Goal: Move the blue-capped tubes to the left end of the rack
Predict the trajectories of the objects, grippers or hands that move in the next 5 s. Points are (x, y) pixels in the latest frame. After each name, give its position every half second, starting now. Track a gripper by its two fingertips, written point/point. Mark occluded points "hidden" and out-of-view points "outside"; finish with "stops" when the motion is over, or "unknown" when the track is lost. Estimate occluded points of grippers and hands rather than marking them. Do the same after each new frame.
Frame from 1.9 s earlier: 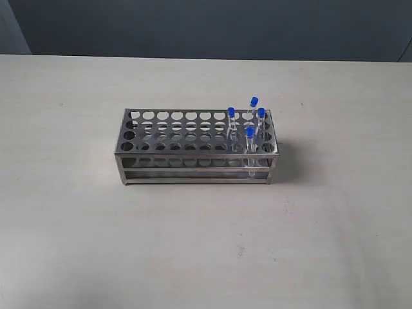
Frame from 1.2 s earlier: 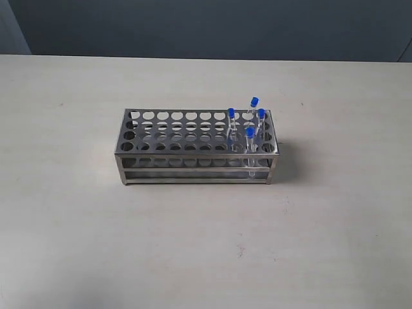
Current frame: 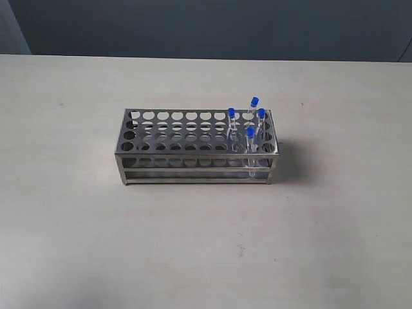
blue-capped clear tube: (251, 153) (251, 153) (251, 153) (251, 153) (251, 153) (251, 153) (251, 153) (253, 150) (233, 123) (185, 68) (139, 70)
robot's right gripper: outside (352, 109)/(352, 109) (271, 148)/(301, 123) (243, 146)/(268, 122) (236, 145)/(261, 122) (237, 142)/(263, 120) (227, 144)/(252, 120) (241, 137)/(247, 133) (244, 107)/(250, 102) (201, 25)/(208, 19) (113, 58)/(119, 53)

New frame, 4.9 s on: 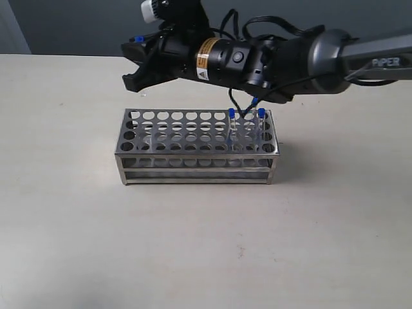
blue-capped clear tube: (140, 65) (134, 88) (132, 105) (134, 115) stops
blue-capped clear tube: (259, 131) (259, 131) (259, 131) (259, 131) (259, 131) (259, 131) (259, 131) (259, 131) (259, 131) (259, 131) (261, 117)
robot's right gripper: (126, 49)/(132, 44) (112, 78)/(119, 73) (118, 86)/(124, 82) (116, 89)/(128, 81) (162, 33)/(175, 24) (254, 65)/(269, 57) (252, 95)/(270, 86) (294, 44)/(323, 32) (272, 108)/(295, 98) (254, 106)/(275, 97) (251, 120)/(271, 111)

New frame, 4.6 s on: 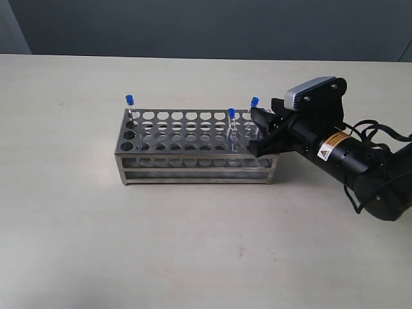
blue-capped clear tube: (259, 131) (262, 114) (265, 97) (240, 87) (171, 90) (130, 97) (129, 102) (132, 110) (135, 119) (136, 125) (136, 130)
robot's right gripper: (252, 111)/(273, 102) (250, 118)/(270, 108) (253, 116)/(260, 113) (260, 42)/(268, 38) (150, 62)/(157, 56) (116, 82)/(123, 77) (115, 90)/(121, 85) (123, 99)/(130, 94) (124, 111)/(139, 99) (146, 56)/(165, 40) (252, 81)/(274, 72)

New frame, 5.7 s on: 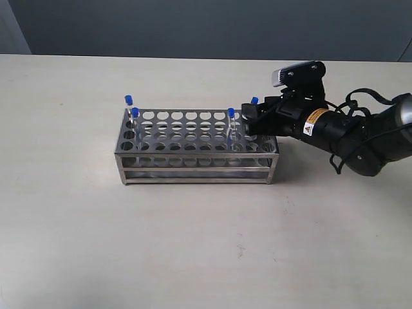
blue-capped clear tube: (250, 117) (257, 86) (204, 95) (152, 103) (130, 112) (130, 119) (133, 135) (135, 142) stops
robot's right gripper: (244, 109)/(266, 101) (253, 71)/(260, 68) (256, 40)/(264, 36) (143, 79)/(150, 73) (118, 96)/(125, 90) (117, 103)/(124, 97) (116, 114)/(131, 101) (152, 67)/(173, 52) (220, 95)/(240, 81) (228, 109)/(249, 100) (223, 110)/(243, 100)

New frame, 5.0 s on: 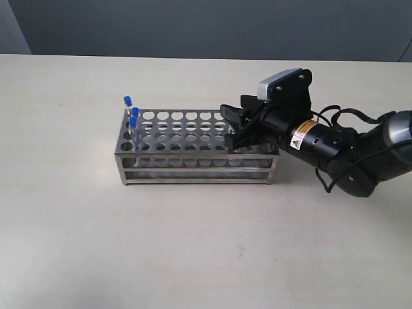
blue-capped clear tube: (233, 131) (232, 127) (229, 98) (186, 90) (132, 123) (132, 142) (131, 153) stops
robot's right gripper: (223, 110)/(243, 100) (225, 109)/(231, 106) (224, 80)/(231, 77) (172, 79)/(179, 73) (104, 95)/(111, 89) (112, 118)/(118, 112) (111, 120)/(123, 110) outside outside outside outside

